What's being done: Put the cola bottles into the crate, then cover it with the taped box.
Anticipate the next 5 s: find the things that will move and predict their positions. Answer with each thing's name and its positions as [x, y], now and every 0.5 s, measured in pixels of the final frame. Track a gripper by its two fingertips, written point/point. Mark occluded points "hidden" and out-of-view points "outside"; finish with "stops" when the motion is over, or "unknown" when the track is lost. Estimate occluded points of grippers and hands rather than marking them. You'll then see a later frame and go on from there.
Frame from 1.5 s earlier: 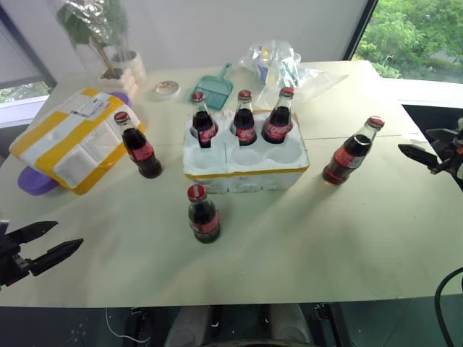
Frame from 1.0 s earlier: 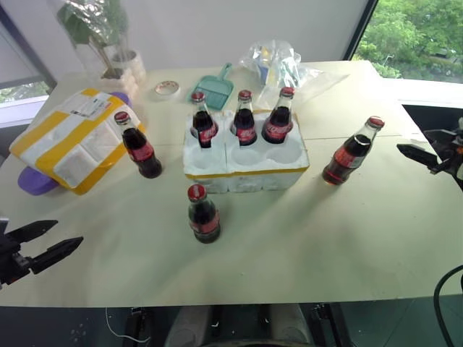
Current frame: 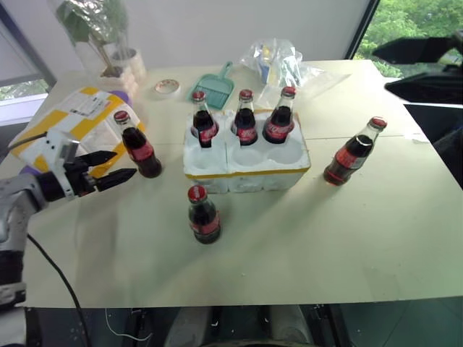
glass cola bottle: [140, 147] [140, 147] [140, 147] [157, 116] [185, 99] [201, 122] [208, 139] stops
glass cola bottle: [205, 215] [205, 215] [205, 215] [205, 215] [205, 215] [205, 215] [205, 215] [205, 215] [205, 215] [208, 207] [226, 170]
left gripper: [117, 153]/[137, 170] [130, 149]/[146, 162] [142, 144]/[156, 155] [159, 115]/[173, 133] [187, 97]/[200, 119] [201, 117]/[211, 141] [205, 132]/[211, 158] [188, 148]/[193, 178] [173, 173]/[173, 209] [164, 186]/[161, 225] [164, 179]/[162, 218]
right gripper: [372, 53]/[384, 86] [356, 69]/[367, 104] [341, 85]/[350, 122] [336, 103]/[338, 139] [335, 108]/[333, 144] [330, 107]/[325, 143] [323, 105]/[316, 139] [290, 128]/[286, 164] [244, 168]/[245, 206] [214, 187]/[213, 225] [227, 155]/[223, 184]

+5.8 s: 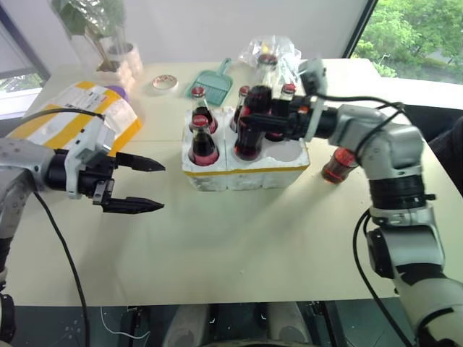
glass cola bottle: [255, 111] [247, 131] [249, 139] stops
glass cola bottle: [351, 153] [351, 153] [351, 153] [351, 153] [349, 144] [344, 120] [338, 97] [313, 108] [299, 124] [284, 138] [289, 139]
left gripper: [166, 169]/[165, 205] [168, 164]/[167, 201] [172, 162]/[171, 198] [178, 158]/[175, 193] [185, 153]/[183, 188] [186, 153]/[184, 189] [186, 153]/[185, 189] [185, 152]/[184, 188] [182, 149]/[182, 186] [177, 152]/[179, 188] [106, 156]/[119, 184]
right gripper: [249, 103]/[238, 119] [243, 119]/[231, 142] [278, 121]/[262, 148] [350, 144]/[324, 161] [382, 148]/[351, 157] [357, 124]/[331, 132] [331, 99]/[310, 107] [302, 108]/[283, 119] [290, 119]/[270, 136] [278, 129]/[260, 153] [304, 118]/[294, 144]

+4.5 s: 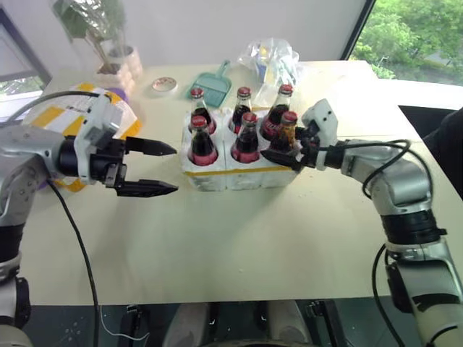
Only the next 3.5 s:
white foam box with yellow tape: [76, 138] [76, 138] [76, 138] [78, 133] [90, 95] [175, 61] [240, 81] [251, 110]
left gripper: [177, 152]/[179, 188] [106, 156]/[119, 184] [34, 160]/[60, 181] [36, 157]/[50, 170] [37, 121]/[46, 129] [95, 79]/[101, 87] [157, 77]/[159, 86] [163, 102]/[165, 126]
right gripper: [278, 129]/[260, 153] [304, 118]/[294, 144] [331, 108]/[328, 135] [333, 111]/[329, 140] [349, 121]/[340, 147] [364, 131]/[350, 154] [372, 134]/[355, 155] [374, 135]/[356, 155]

